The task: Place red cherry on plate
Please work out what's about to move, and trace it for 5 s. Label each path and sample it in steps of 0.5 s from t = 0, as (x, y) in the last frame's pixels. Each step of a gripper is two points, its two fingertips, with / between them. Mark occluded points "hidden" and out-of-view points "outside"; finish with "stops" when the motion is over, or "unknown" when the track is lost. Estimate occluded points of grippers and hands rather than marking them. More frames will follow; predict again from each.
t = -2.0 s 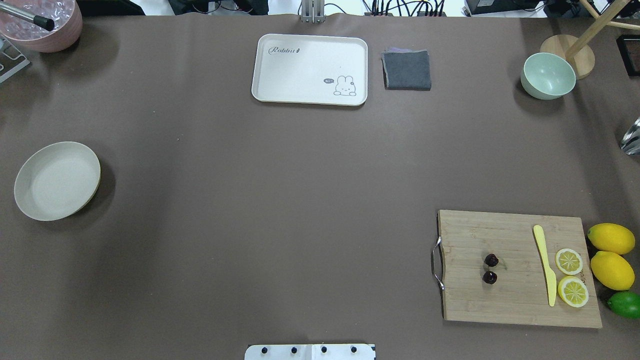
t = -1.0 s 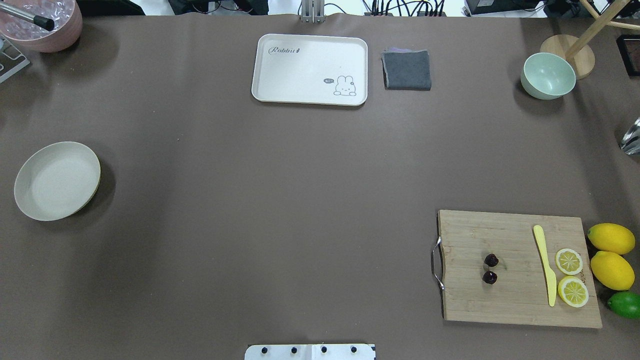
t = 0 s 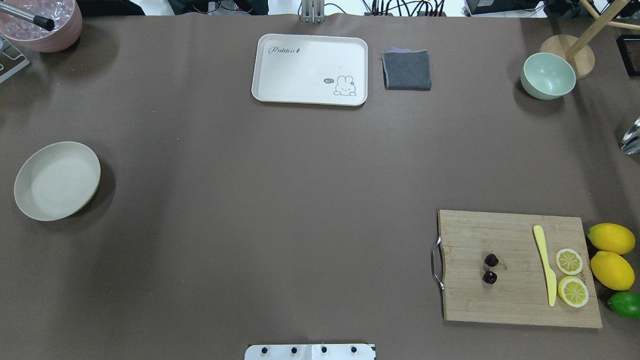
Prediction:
robot's left gripper: outside outside outside outside outside outside/(11, 124) (13, 139)/(42, 149) (16, 149)/(41, 158) (17, 156)/(37, 163) (27, 165)/(34, 168) (24, 168)/(25, 169)

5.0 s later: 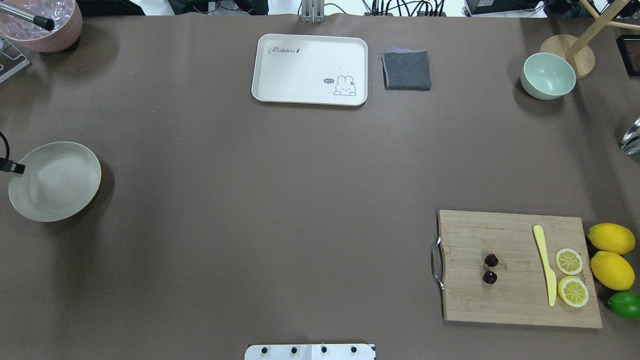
round cream plate: (55, 181) (60, 160) (138, 163) (226, 169) (306, 176) (310, 184) (313, 192) (310, 194) stops
robot's left gripper: (23, 167)/(24, 168) (29, 142)/(31, 142) (119, 115)/(120, 115) (217, 143)/(219, 142) (263, 178)/(265, 178) (268, 188)/(269, 187) (271, 193)/(272, 193) (267, 195)/(269, 194) (267, 195)/(270, 194) (242, 170)/(274, 164) (229, 150)/(263, 150)
robot's right gripper: outside outside outside outside outside (598, 135)/(639, 140) (546, 151)/(588, 157) (507, 177)/(547, 186) (491, 195)/(532, 204) (486, 216)/(526, 224) (479, 242)/(518, 249)

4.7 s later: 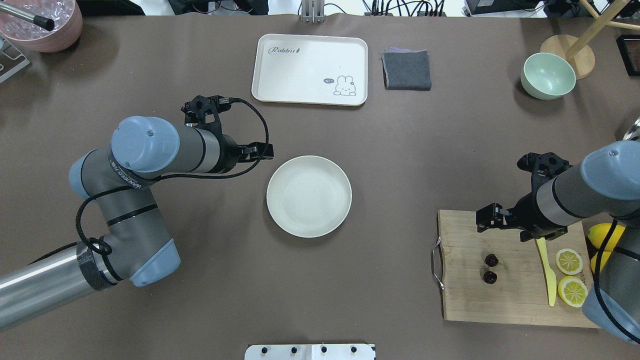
pair of dark red cherries: (491, 269) (491, 269) (489, 266) (488, 262) (468, 248) (406, 220) (352, 203) (316, 192) (308, 184) stops
robot's left gripper: (234, 158)/(268, 153) (225, 144)/(259, 146) (221, 140)/(255, 142) (214, 140)/(248, 142) (163, 123)/(196, 129) (74, 101)/(108, 111) outside/(8, 106) outside outside outside outside
robot's right gripper: (480, 229)/(520, 237) (477, 251)/(517, 258) (479, 259)/(509, 263) (489, 258)/(499, 259) (470, 240)/(479, 241) (409, 211)/(418, 213) (347, 191)/(355, 192) (318, 186)/(326, 187) (299, 173)/(325, 178) (375, 127)/(414, 133) (518, 129)/(561, 129)

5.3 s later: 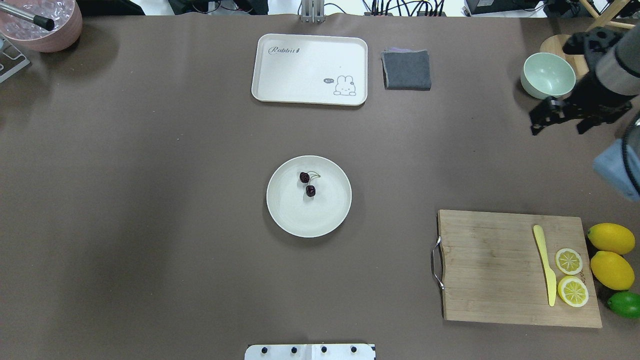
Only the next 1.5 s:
robot's right gripper: (607, 143)/outside outside outside outside

